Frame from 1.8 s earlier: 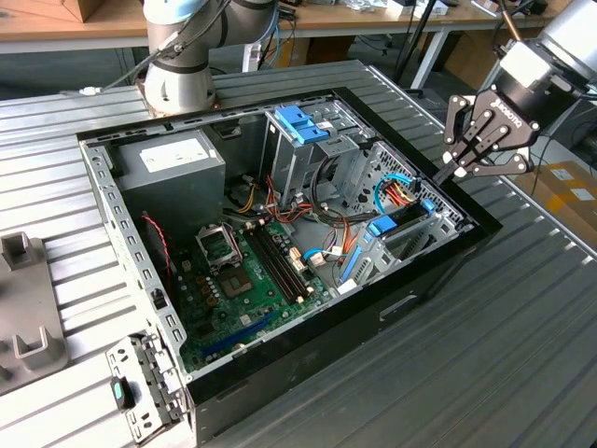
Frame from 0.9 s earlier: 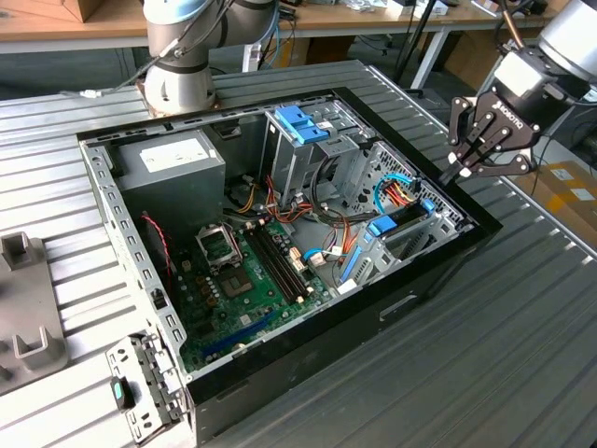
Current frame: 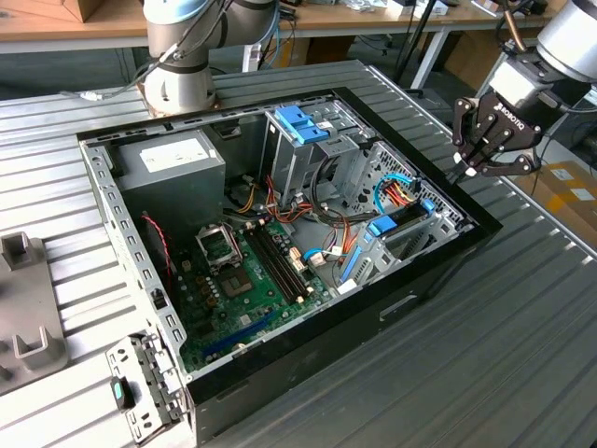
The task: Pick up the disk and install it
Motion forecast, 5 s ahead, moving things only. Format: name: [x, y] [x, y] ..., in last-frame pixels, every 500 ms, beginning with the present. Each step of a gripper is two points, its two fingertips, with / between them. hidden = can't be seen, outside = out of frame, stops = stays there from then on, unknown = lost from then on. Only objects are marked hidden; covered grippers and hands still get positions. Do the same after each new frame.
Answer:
gripper: [454, 176]/[454, 176] [448, 180]/[449, 180] [439, 186]/[439, 186] [430, 191]/[430, 191] [423, 194]/[423, 194] [420, 197]/[420, 197] [417, 200]/[418, 200] [417, 201]/[417, 201] [423, 191]/[423, 192] [427, 187]/[427, 188] [435, 183]/[436, 184]

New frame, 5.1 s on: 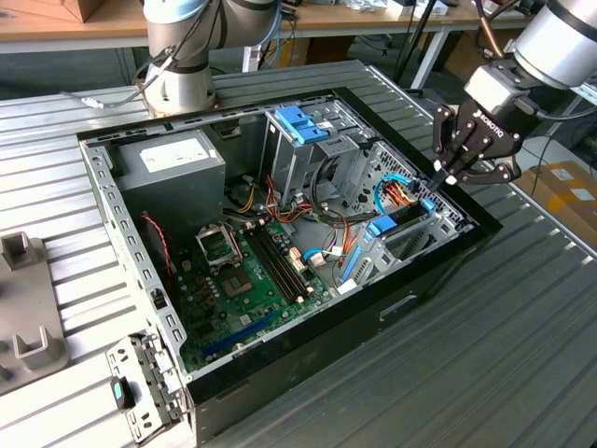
gripper: [436, 183]/[437, 183] [439, 182]/[439, 182] [439, 182]/[439, 182] [439, 182]/[439, 182] [438, 181]/[440, 183] [432, 173]/[448, 190] [429, 171]/[445, 188] [422, 172]/[438, 189] [416, 172]/[432, 190] [412, 173]/[428, 191] [411, 174]/[427, 192]

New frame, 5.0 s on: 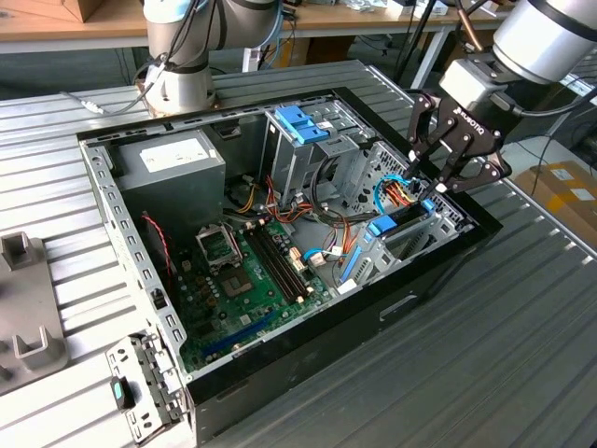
gripper: [411, 174]/[427, 192] [411, 174]/[427, 192] [413, 178]/[424, 190] [415, 181]/[421, 187] [415, 181]/[421, 187] [414, 180]/[422, 188] [414, 178]/[423, 188] [415, 176]/[424, 187] [416, 175]/[425, 185] [417, 176]/[424, 184] [420, 180]/[421, 180]

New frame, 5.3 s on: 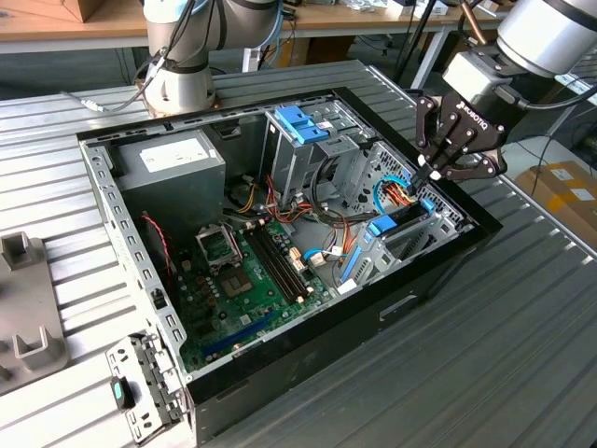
gripper: [420, 180]/[421, 180] [420, 179]/[422, 181] [418, 178]/[423, 182] [415, 173]/[426, 186] [414, 175]/[425, 187] [413, 176]/[424, 188] [415, 178]/[422, 186] [417, 180]/[420, 184] [416, 181]/[419, 184] [411, 186]/[415, 190] [409, 189]/[413, 193]

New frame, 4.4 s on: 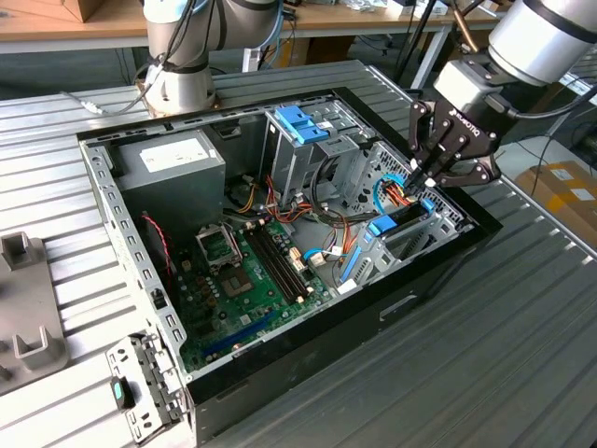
gripper: [412, 185]/[415, 188] [409, 189]/[413, 193] [411, 192]/[414, 196] [412, 195]/[415, 198] [411, 196]/[414, 200] [409, 200]/[412, 203] [408, 199]/[411, 203] [408, 200]/[411, 204] stops

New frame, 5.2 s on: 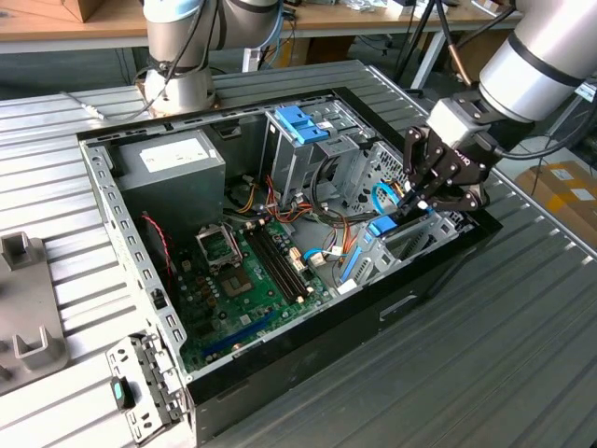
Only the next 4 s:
gripper: [408, 207]/[411, 211] [407, 208]/[410, 212] [404, 205]/[413, 216] [408, 198]/[416, 209] [412, 189]/[421, 200] [414, 186]/[421, 194] [422, 188]/[422, 188] [429, 185]/[429, 185] [434, 183]/[434, 183]

